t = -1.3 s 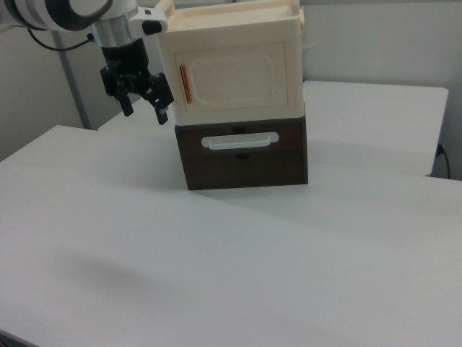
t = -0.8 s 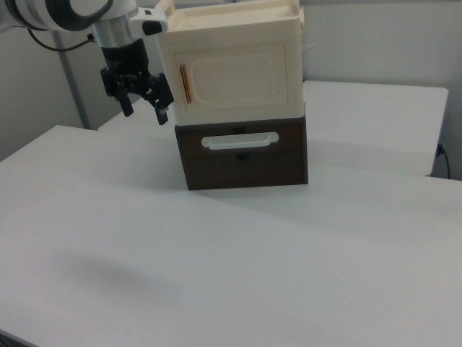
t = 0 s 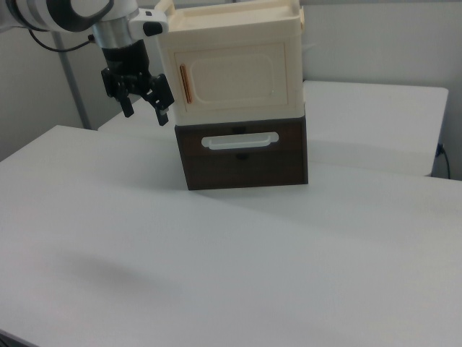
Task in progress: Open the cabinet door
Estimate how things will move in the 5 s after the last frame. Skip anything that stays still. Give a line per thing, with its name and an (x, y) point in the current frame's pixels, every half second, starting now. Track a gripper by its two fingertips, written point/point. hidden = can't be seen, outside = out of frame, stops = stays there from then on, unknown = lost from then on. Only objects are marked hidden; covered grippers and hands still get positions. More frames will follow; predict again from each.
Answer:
gripper: (164, 123)/(132, 116) (166, 124)/(133, 118) (171, 121)/(134, 115) (189, 105)/(154, 101) (192, 94)/(159, 93) (187, 80)/(168, 79) (190, 75)/(173, 74) (189, 70)/(176, 69) (188, 72)/(174, 72) (187, 72)/(178, 72) (186, 72)/(181, 72)

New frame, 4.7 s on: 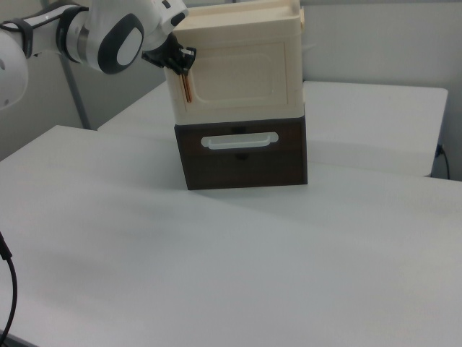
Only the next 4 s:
cream cabinet door with copper handle: (232, 78) (233, 79) (234, 80) (237, 82) (242, 86) (254, 91) (285, 97) (302, 97) (313, 94)
gripper: (187, 72)/(181, 72) (186, 72)/(181, 72) (187, 73)/(182, 73) (190, 81)/(184, 80) (212, 94)/(190, 90) (251, 111)/(215, 101) (304, 130)/(265, 119) (268, 111)/(229, 102) (189, 109)/(156, 101)

